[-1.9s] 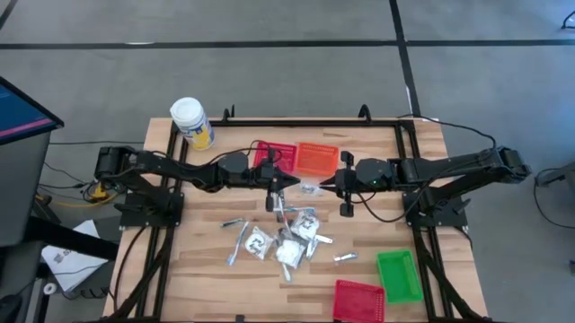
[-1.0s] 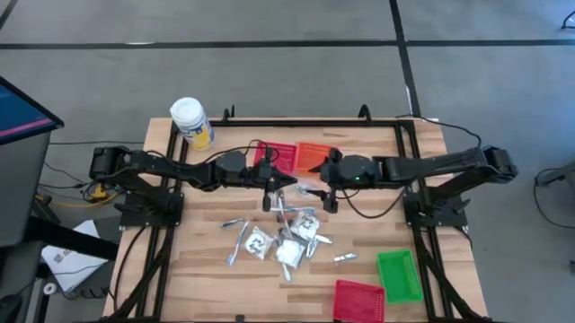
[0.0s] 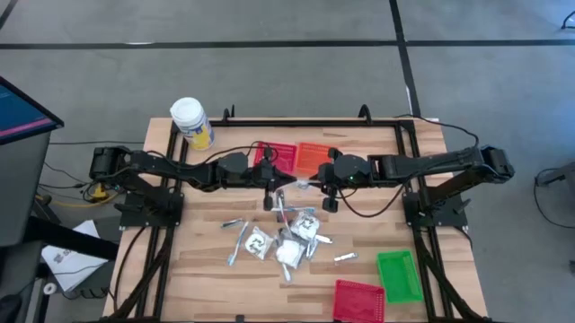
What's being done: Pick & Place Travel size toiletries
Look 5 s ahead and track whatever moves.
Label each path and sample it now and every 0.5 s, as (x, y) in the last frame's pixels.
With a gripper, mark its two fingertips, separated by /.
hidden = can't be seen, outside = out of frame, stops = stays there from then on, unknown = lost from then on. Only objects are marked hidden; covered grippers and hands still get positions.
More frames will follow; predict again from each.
small clear plastic packet: (304, 185) (309, 172) (318, 154) (322, 153) (322, 160) (321, 165) (321, 166) (322, 163) (324, 161) (323, 161) (321, 165)
robot's left gripper: (297, 180)/(297, 180) (295, 169)/(296, 171) (293, 162)/(295, 170) stops
robot's right gripper: (309, 182)/(309, 179) (315, 166)/(315, 165) (329, 149)/(329, 149) (330, 154)/(330, 154) (328, 160)/(328, 160) (328, 168)/(328, 167) (327, 171)/(328, 168) (328, 169)/(329, 165) (330, 155)/(330, 155) (331, 166)/(331, 166) (328, 169)/(328, 167)

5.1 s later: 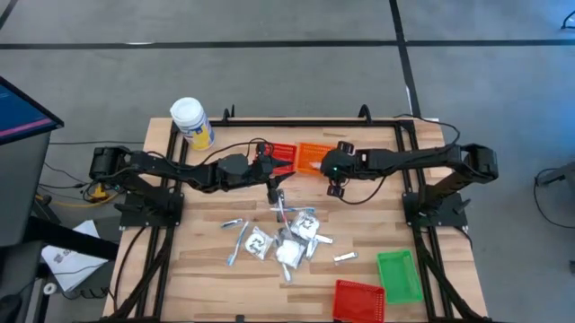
wrapped toothbrush: (238, 243) (238, 243) (238, 243) (238, 243) (238, 243) (238, 243) (238, 243) (236, 237) (235, 231) (234, 229) (233, 222)
robot's left gripper: (293, 164)/(296, 172) (293, 164)/(296, 172) (294, 166)/(296, 173) (287, 183)/(287, 191) (262, 214)/(261, 221) (242, 229)/(244, 234) (238, 227)/(239, 232) (242, 230)/(244, 235) (240, 219)/(240, 220) (239, 218)/(242, 224) (237, 219)/(240, 226)
robot's right gripper: (327, 171)/(328, 168) (326, 172)/(328, 162) (320, 177)/(323, 163) (312, 190)/(313, 177) (305, 203)/(304, 191) (308, 229)/(306, 218) (319, 238)/(315, 227) stops

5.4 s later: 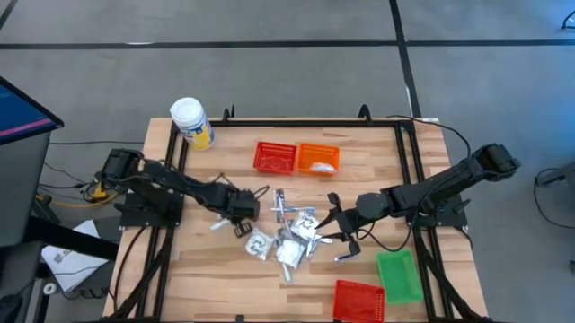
wrapped toothbrush: (233, 216) (256, 173) (271, 148) stops
robot's left gripper: (242, 212)/(242, 213) (271, 162)/(271, 163) (282, 142)/(282, 143) (287, 150)/(288, 150) (282, 148)/(282, 149) (280, 137)/(285, 147) (283, 157)/(286, 164) (282, 178)/(282, 178) (283, 169)/(283, 169) (291, 187)/(291, 187) (268, 195)/(268, 195)
robot's right gripper: (319, 238)/(316, 229) (317, 230)/(314, 221) stops

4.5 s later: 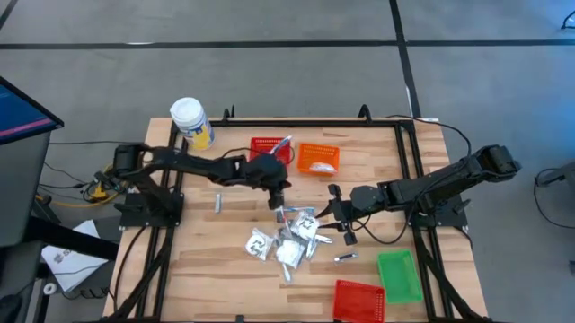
silver nail clipper: (217, 203) (217, 203) (217, 203) hidden hidden hidden hidden (266, 201) (270, 185) (281, 188) (285, 195)
robot's left gripper: (291, 187)/(291, 187) (268, 195)/(268, 195) (228, 191)/(228, 192) (208, 200)/(217, 206) (210, 205)/(221, 211) (217, 209)/(219, 210) (240, 205)/(242, 207) (266, 206)/(267, 209) (276, 192)/(276, 196) (284, 187)/(284, 191) (286, 199)/(286, 202)
robot's right gripper: (318, 227)/(316, 219) (318, 227)/(316, 219) (318, 227)/(316, 219) (318, 227)/(316, 219) (317, 227)/(315, 219) (317, 227)/(315, 219) (317, 231)/(315, 223) (305, 232)/(304, 225) (323, 199)/(323, 196) (323, 182)/(322, 176) (303, 195)/(301, 179)

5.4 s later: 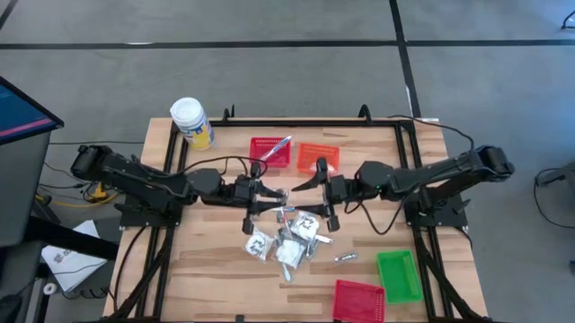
silver nail clipper: (286, 198) (288, 197) (290, 196) (291, 195) (291, 194) (293, 189) (295, 188) (301, 185) (306, 182) stops
robot's left gripper: (287, 198)/(286, 202) (289, 196)/(289, 200) (291, 197)/(291, 200) (291, 196)/(291, 199) (291, 193)/(291, 199) (289, 181)/(290, 190) (288, 179)/(290, 191) (288, 179)/(290, 191) (288, 180)/(290, 191) (294, 198)/(293, 210) (304, 205)/(303, 215)
robot's right gripper: (294, 206)/(292, 190) (291, 203)/(290, 188) (288, 201)/(286, 186) (288, 199)/(287, 189) (287, 196)/(287, 193) (292, 189)/(292, 186) (294, 191)/(294, 187) (303, 186)/(303, 183) (305, 181)/(305, 178) stops

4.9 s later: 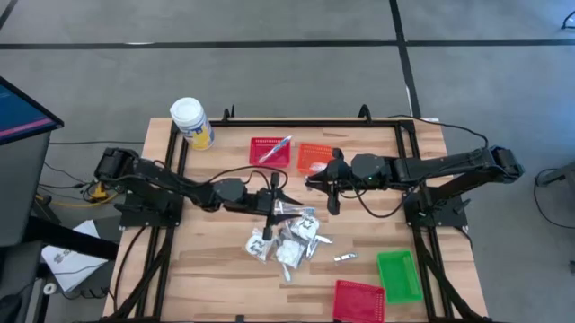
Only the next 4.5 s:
silver nail clipper: (307, 182) (316, 186) (330, 192) hidden hidden hidden hidden hidden hidden hidden
robot's left gripper: (304, 206)/(303, 215) (298, 201)/(297, 210) (289, 198)/(289, 207) stops
robot's right gripper: (306, 182)/(307, 179) (310, 185)/(311, 182) (330, 195)/(331, 193) (357, 218)/(359, 215) (382, 247)/(384, 245) (388, 262)/(390, 260) (394, 274)/(397, 272) (397, 272)/(400, 271) (398, 271)/(402, 269) (397, 271)/(405, 267)

